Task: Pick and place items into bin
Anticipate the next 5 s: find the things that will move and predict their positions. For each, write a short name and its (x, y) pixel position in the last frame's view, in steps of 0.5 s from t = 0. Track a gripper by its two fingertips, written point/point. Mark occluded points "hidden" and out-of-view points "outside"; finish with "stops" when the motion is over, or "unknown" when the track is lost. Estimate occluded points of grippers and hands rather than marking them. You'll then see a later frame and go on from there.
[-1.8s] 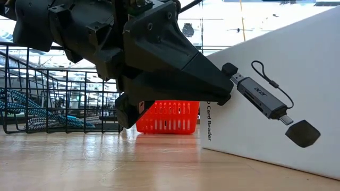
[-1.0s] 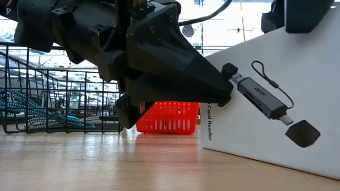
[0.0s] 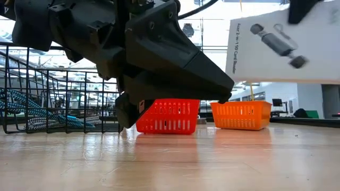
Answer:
white card reader box: (293, 45) (262, 65) (249, 84) (252, 96) (246, 97) (246, 104) (243, 109) (240, 115) stops
right gripper: (293, 23)/(291, 22) (266, 52)/(265, 50) (256, 77)/(254, 73) (259, 90)/(254, 84) (253, 89)/(248, 85) (260, 88)/(246, 77) (270, 60)/(263, 52) (279, 32)/(280, 27) outside outside outside

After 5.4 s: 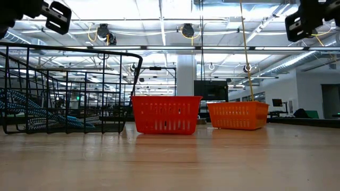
left gripper: (53, 0)/(45, 0) (55, 0)/(48, 0) (64, 20)/(45, 5) (59, 21)/(40, 6) stops
right gripper: (300, 0)/(319, 0) (295, 3)/(316, 0) (290, 20)/(313, 4) (280, 29)/(302, 12) (279, 38)/(301, 20) (278, 33)/(299, 14) (277, 29)/(298, 10) stops

